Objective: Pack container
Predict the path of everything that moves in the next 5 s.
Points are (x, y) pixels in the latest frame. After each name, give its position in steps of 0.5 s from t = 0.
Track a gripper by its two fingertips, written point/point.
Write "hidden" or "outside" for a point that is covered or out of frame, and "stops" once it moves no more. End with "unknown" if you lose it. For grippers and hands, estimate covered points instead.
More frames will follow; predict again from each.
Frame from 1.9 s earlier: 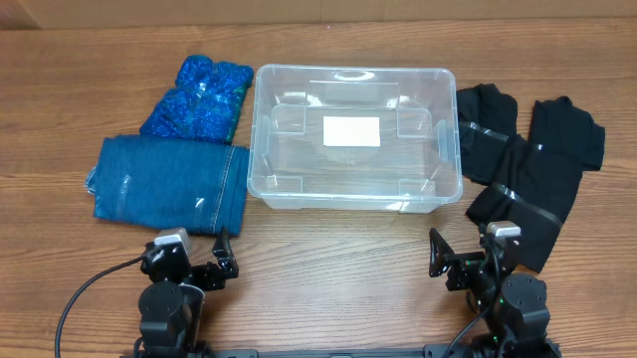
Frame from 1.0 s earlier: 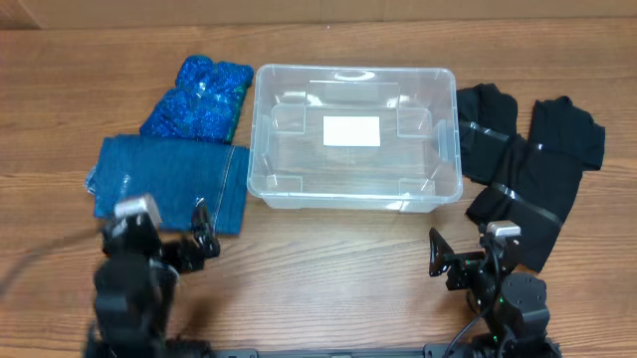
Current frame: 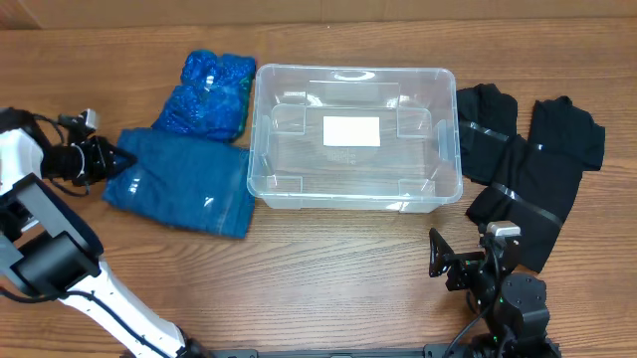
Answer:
folded blue jeans: (181, 182) (187, 48) (366, 132) (345, 155) stops
sparkly blue garment: (207, 98) (207, 98) (207, 98) (210, 98) (231, 88) (272, 65) (298, 131) (304, 146) stops
left gripper: (135, 157)/(129, 163) (119, 10)/(115, 30) (336, 97)/(320, 119) (182, 46)/(188, 72) (221, 74)/(224, 86) (255, 26)/(252, 45) (217, 64)/(228, 94) (257, 95)/(257, 122) (317, 124)/(299, 145) (177, 82)/(185, 137) (175, 82)/(183, 137)
right gripper: (433, 229)/(484, 226) (433, 229)/(484, 226) (433, 229)/(484, 226) (433, 229)/(484, 226) (433, 229)/(484, 226) (433, 229)/(484, 226) (433, 229)/(484, 226) (433, 232)/(480, 225) (434, 236)/(475, 225) (549, 154)/(575, 207) (553, 179)/(570, 217)

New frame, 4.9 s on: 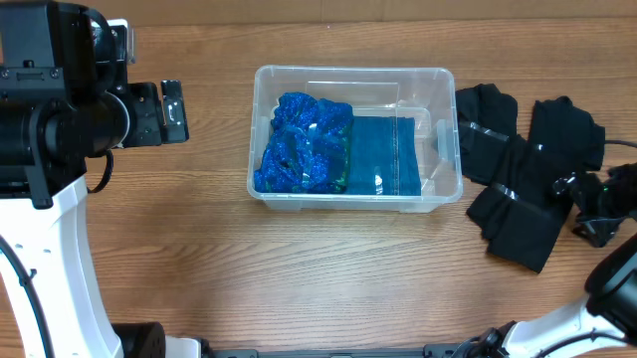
large folded black garment: (526, 203) (527, 159) (480, 154) (433, 149) (386, 144) stops
small taped black garment: (486, 133) (483, 128) (483, 128) (483, 128) (483, 128) (440, 105) (375, 117) (350, 137) stops
small taped black garment: (559, 143) (559, 143) (558, 144) (557, 145) (556, 145) (556, 145) (556, 145) (553, 147) (548, 151) (517, 144) (404, 107)
right gripper: (554, 186)/(575, 231) (545, 151)/(549, 163) (529, 141)/(534, 154) (513, 130)/(518, 145) (497, 119)/(503, 135) (458, 106)/(458, 119) (387, 116)/(393, 130) (408, 133)/(416, 147) (488, 137)/(492, 151) (525, 131)/(526, 144) (405, 97)/(409, 108)

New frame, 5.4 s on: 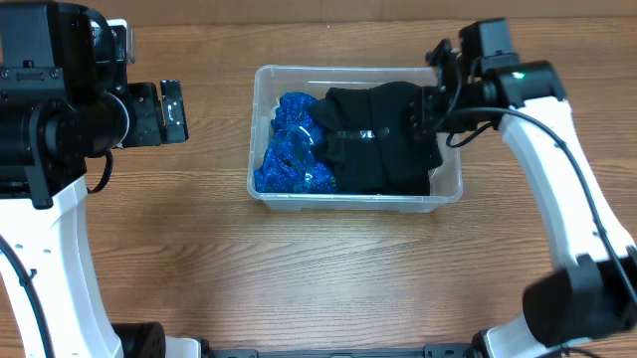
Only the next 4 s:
left gripper: (175, 82)/(183, 137) (175, 82)/(183, 137) (175, 82)/(183, 137) (175, 82)/(183, 137) (175, 82)/(183, 137) (175, 82)/(183, 137) (139, 113)/(180, 148) (112, 184)/(191, 189) (166, 235)/(225, 236)
right gripper: (412, 107)/(414, 125) (409, 124)/(416, 142) (437, 157)/(473, 157) (473, 194)/(544, 171) (448, 217)/(511, 198) (425, 229)/(475, 216) stops

